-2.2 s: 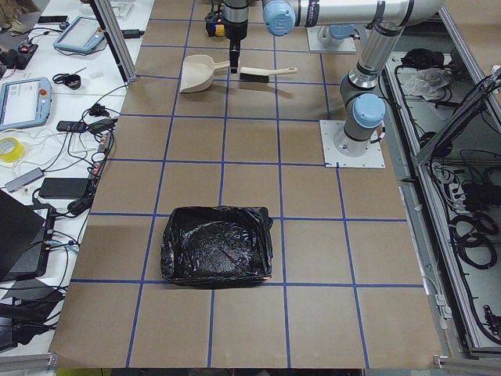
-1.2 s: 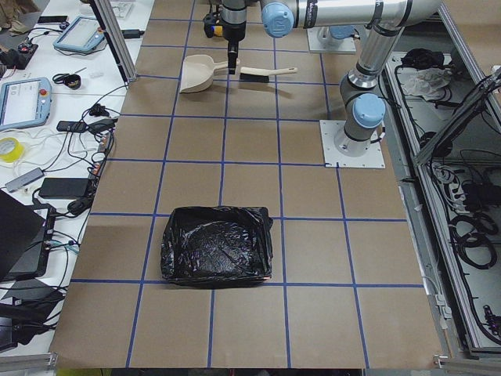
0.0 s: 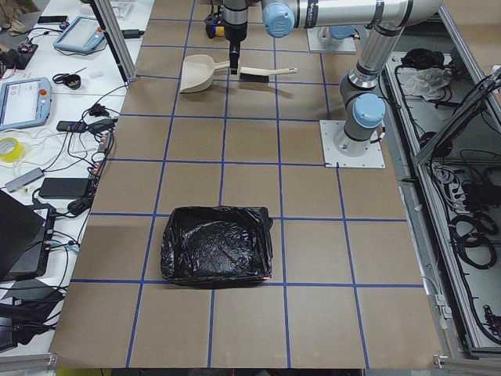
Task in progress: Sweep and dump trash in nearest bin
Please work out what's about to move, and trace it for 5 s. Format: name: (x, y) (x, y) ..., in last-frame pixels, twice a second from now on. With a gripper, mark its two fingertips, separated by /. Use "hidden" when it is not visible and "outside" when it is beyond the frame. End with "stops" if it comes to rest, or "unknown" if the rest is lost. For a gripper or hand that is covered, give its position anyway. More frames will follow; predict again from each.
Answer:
beige dustpan: (202, 72) (202, 72) (202, 72) (202, 72) (202, 72) (202, 72) (202, 72) (202, 72) (202, 73) (202, 73) (198, 61)
robot's left gripper: (234, 75)/(236, 59) (249, 76)/(250, 61) (266, 73)/(267, 58) (278, 74)/(280, 60) (289, 75)/(291, 62) (291, 76)/(292, 64) (292, 79)/(293, 68) (291, 81)/(292, 71) (292, 78)/(292, 74) (293, 77)/(292, 73) (296, 74)/(296, 70)
robot's right gripper: outside (223, 4)/outside (216, 34)/(217, 24) (222, 57)/(221, 46) (225, 71)/(224, 60) (230, 73)/(227, 62) (230, 72)/(228, 61) (232, 73)/(229, 64) (232, 74)/(230, 66) (231, 72)/(230, 68) (229, 68)/(228, 64)

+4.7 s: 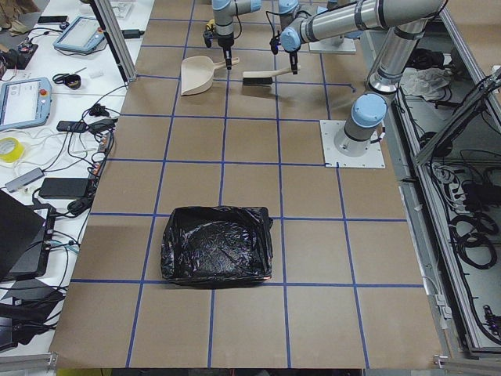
beige dustpan: (202, 74) (196, 53) (191, 33) (194, 20) (201, 8) hidden hidden hidden (214, 5) (216, 8) (218, 12)
beige hand brush with black bristles: (266, 76) (262, 74) (258, 72) (240, 66) (218, 59) (207, 52) (204, 45) (205, 41) (207, 38) (210, 36) (212, 35)
robot's left gripper: (295, 76)/(295, 72) (296, 72)/(296, 69) (292, 69)/(291, 66) (268, 62)/(266, 58) (248, 57)/(247, 53) (237, 53)/(237, 49) (233, 44)/(233, 40) (233, 39)/(233, 35) (234, 37)/(233, 33) (238, 35)/(238, 31) (241, 33)/(240, 29)
robot's right gripper: (230, 72)/(230, 67) (226, 61)/(226, 57) (221, 34)/(220, 30) (224, 5)/(221, 0) outside outside outside outside outside outside outside

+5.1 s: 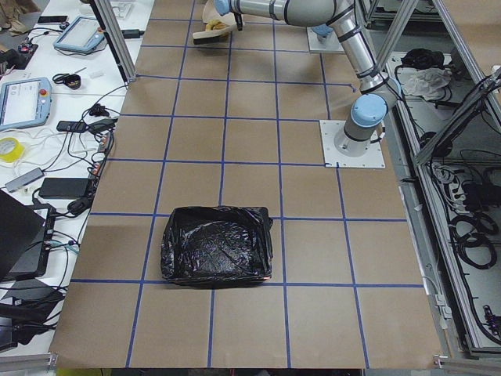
beige hand brush with black bristles: (213, 34) (215, 30) (216, 25) (218, 21) (220, 15) (221, 9) (214, 12) (204, 20) (206, 22) (208, 25) (212, 24)
orange-yellow lump: (221, 27) (224, 26) (226, 25) (229, 23) (231, 21) stops
robot's left gripper: (241, 33)/(240, 29) (240, 33)/(239, 29) (242, 26)/(241, 22) (245, 18)/(244, 14) (250, 11)/(249, 7) (252, 4)/outside (242, 12)/(242, 8) (228, 26)/(228, 21) (226, 35)/(227, 31) (228, 37)/(228, 33) (238, 29)/(238, 24)

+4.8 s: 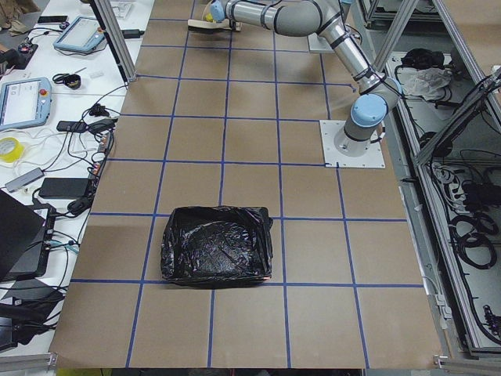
beige hand brush with black bristles: (209, 27) (216, 18) (222, 11) (208, 21) (198, 31) (212, 42) (231, 55) (242, 63) (248, 68) (254, 72) (256, 74)
robot's left gripper: (234, 32)/(235, 28) (245, 21)/(245, 17) (249, 14)/(249, 10) (240, 17)/(240, 12) (224, 32)/(224, 27) (238, 42)/(238, 38) (262, 55)/(262, 51) (275, 68)/(276, 64) (279, 72)/(280, 68) (282, 74)/(283, 70) (284, 75)/(285, 71)

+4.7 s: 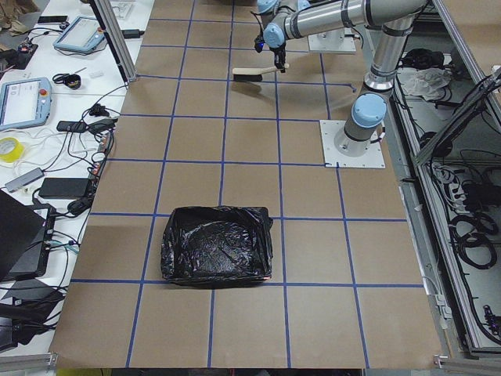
robot's left gripper: (283, 74)/(284, 71) (284, 76)/(285, 72) (285, 75)/(286, 71) (286, 75)/(286, 71) (284, 76)/(285, 67) (269, 63)/(270, 50) (239, 62)/(238, 47) (231, 65)/(230, 50) (229, 68)/(231, 53) (232, 72)/(233, 57) (236, 72)/(236, 56)

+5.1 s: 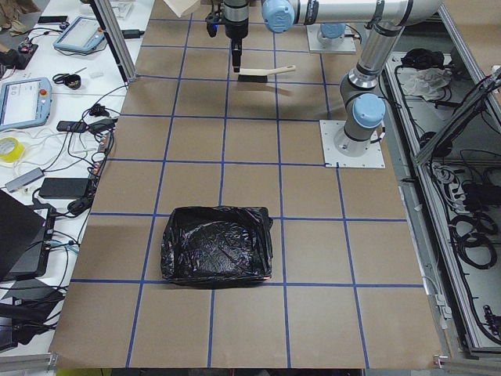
beige dustpan: (183, 2) (189, 25) (194, 43) (197, 53) (200, 64) (202, 72) stops
robot's right gripper: outside (217, 16)/(215, 12) (223, 44)/(222, 40) (229, 62)/(229, 58) (233, 66)/(232, 62) (230, 68)/(230, 64) (230, 68)/(230, 64) (230, 68)/(230, 64) (230, 69)/(230, 61) (228, 65)/(227, 55) (219, 45)/(218, 34)

